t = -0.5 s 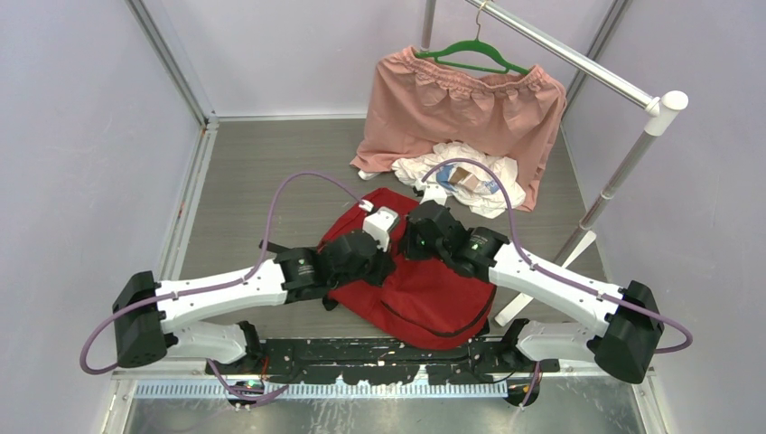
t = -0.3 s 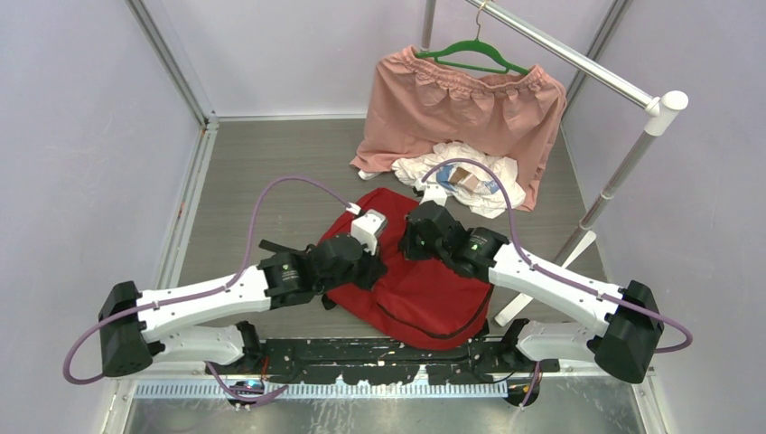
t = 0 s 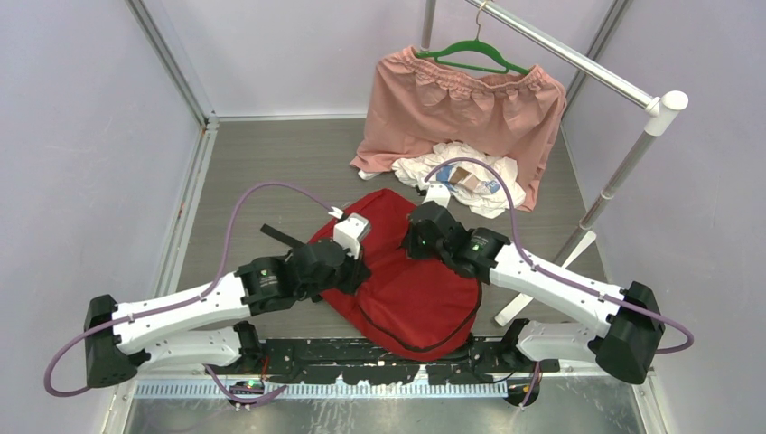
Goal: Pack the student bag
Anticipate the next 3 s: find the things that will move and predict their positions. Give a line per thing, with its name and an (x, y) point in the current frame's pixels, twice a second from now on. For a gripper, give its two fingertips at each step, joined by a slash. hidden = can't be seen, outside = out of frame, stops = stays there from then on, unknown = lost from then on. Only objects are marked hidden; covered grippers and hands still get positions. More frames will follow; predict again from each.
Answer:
red backpack: (399, 276) (388, 281) (382, 285) stops
robot's left gripper: (369, 270)/(370, 271) (349, 275)/(349, 275) (341, 276)/(342, 276) (335, 275)/(336, 275) (331, 270)/(341, 275) (334, 268)/(341, 272) (327, 260)/(334, 263)
robot's right gripper: (406, 241)/(406, 241) (422, 240)/(422, 240) (420, 241)/(420, 241) (418, 242)/(421, 242) (423, 230)/(454, 232) (440, 220)/(473, 227) (484, 207)/(517, 224)

